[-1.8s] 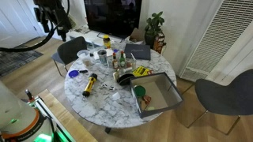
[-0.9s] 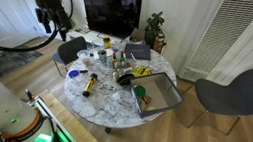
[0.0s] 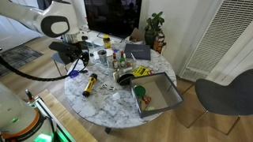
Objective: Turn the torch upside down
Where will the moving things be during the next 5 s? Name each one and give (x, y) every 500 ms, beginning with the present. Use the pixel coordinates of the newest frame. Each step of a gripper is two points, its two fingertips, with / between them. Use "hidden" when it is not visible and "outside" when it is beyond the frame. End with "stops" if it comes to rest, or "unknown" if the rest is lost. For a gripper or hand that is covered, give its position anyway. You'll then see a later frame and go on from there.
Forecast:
yellow and black torch: (90, 85) (90, 85) (90, 85) (90, 85) (90, 85) (90, 85) (90, 85) (90, 85) (90, 84) (89, 82) (88, 78)
gripper: (85, 65)/(74, 62) (86, 71)/(75, 67) (86, 73)/(76, 69) (90, 79)/(80, 75) (92, 87)/(82, 84) (91, 89)/(80, 86) (89, 92)/(78, 89) (90, 93)/(80, 91) (90, 94)/(83, 92) (90, 92)/(83, 90) (89, 81)/(82, 80)

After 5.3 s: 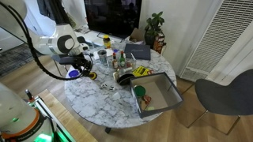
yellow and black torch: (87, 73) (90, 70) (92, 70) (94, 69) stops
gripper: (89, 73)/(83, 73) (92, 65)/(85, 66) (94, 62)/(88, 63) (96, 61)/(90, 61) (99, 61)/(89, 62) (94, 66)/(84, 65) (90, 68)/(80, 67) (88, 66)/(82, 66) (87, 61)/(87, 61) stops

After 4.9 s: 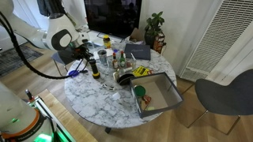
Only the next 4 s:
gripper: (89, 61)/(89, 61) (88, 64)/(88, 64) (88, 64)/(88, 64) (90, 61)/(90, 61) (91, 59)/(91, 59) (92, 60)/(92, 60) (90, 60)/(90, 60) (86, 65)/(81, 64) (84, 65)/(72, 62)

